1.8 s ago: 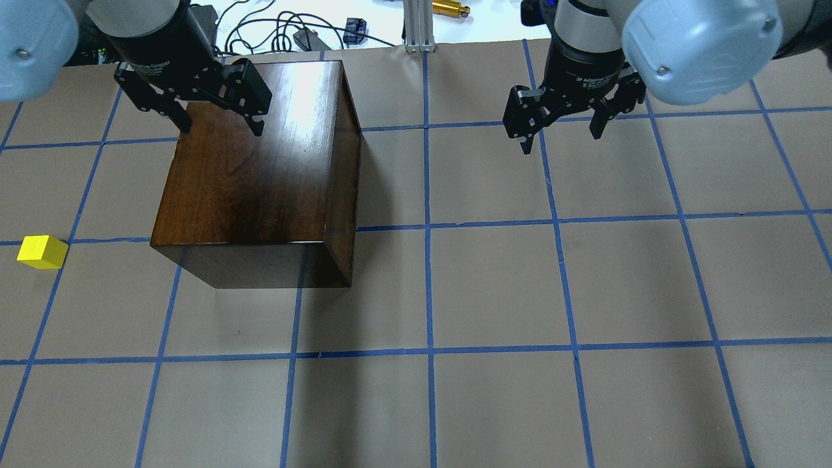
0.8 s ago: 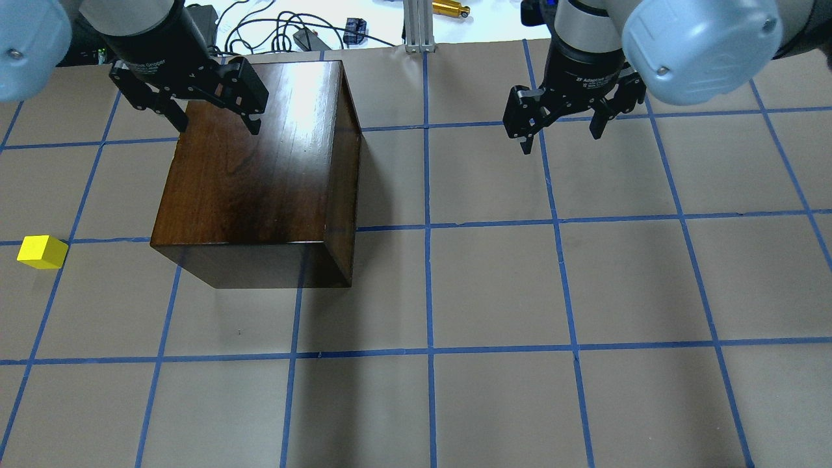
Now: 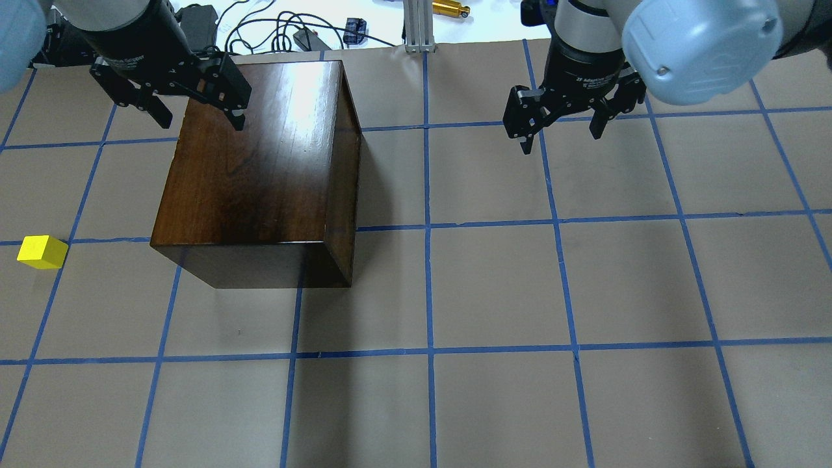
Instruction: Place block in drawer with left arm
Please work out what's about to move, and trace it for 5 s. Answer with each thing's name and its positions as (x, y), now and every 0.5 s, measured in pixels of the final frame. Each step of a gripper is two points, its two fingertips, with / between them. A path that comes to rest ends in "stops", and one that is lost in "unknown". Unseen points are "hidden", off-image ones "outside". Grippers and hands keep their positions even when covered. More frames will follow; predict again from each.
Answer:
wooden drawer with metal handle: hidden hidden hidden hidden hidden hidden hidden hidden (205, 173) (181, 174) (166, 175)
robot's left gripper: (171, 123)/(238, 124) (101, 119)/(166, 118) (47, 146)/(104, 144) (78, 166)/(121, 162) (123, 169)/(156, 163) (144, 174)/(174, 166) (151, 177)/(181, 169) (150, 179)/(180, 171) (127, 184)/(159, 178) (91, 194)/(123, 187) (69, 199)/(100, 191)

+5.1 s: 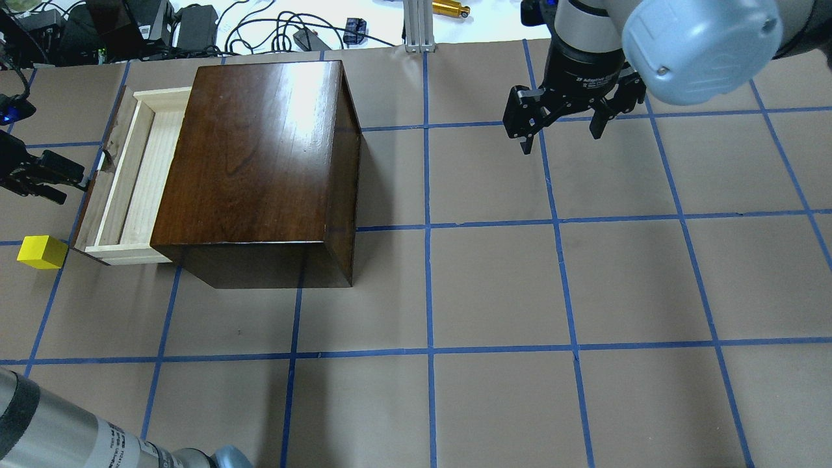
robot's left gripper: (65, 200)/(97, 192) (56, 198)/(88, 191) (18, 190)/(56, 182) outside/(19, 182) outside (17, 173)/(83, 161) (145, 158)/(213, 147) (165, 157)/(232, 151) (159, 152)/(227, 146) (146, 148)/(214, 145) (54, 156)/(120, 161)

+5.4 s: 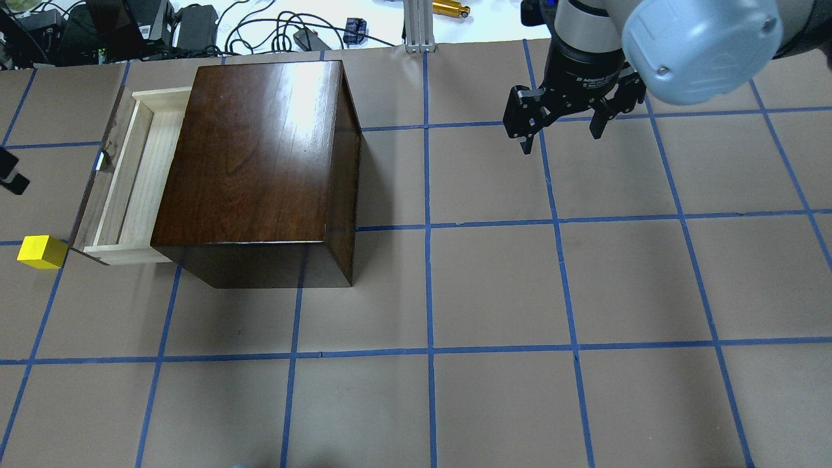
robot's left gripper: outside/(18, 191) outside outside outside (10, 224)/outside (27, 228)/(14, 268) (41, 235)/(29, 274) (52, 236)/(42, 275) (55, 240)/(47, 272) stops

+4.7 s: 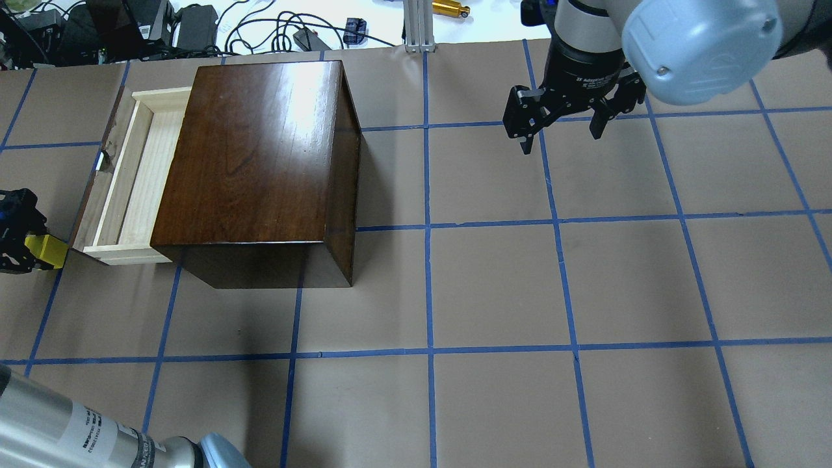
yellow block: (44, 251) (44, 251) (32, 243) (14, 222) (28, 191) (90, 162) (135, 158) (148, 174) stops
robot's left gripper: (56, 245)/(50, 268) (56, 245)/(50, 268) (51, 242)/(45, 265) (19, 219)/(12, 245) (21, 170)/(15, 198) (104, 136)/(100, 163) (145, 153)/(140, 177) (145, 137)/(140, 175) (106, 114)/(107, 163) (67, 127)/(88, 171) (53, 141)/(109, 151)

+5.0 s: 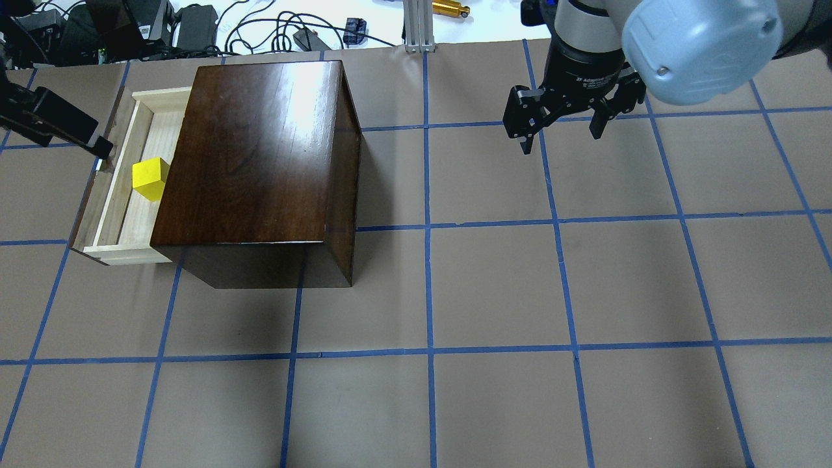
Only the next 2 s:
robot's left gripper: (52, 140)/(106, 153) (94, 139)/(160, 133) (169, 144)/(235, 136) (198, 144)/(264, 142) (205, 144)/(269, 144)

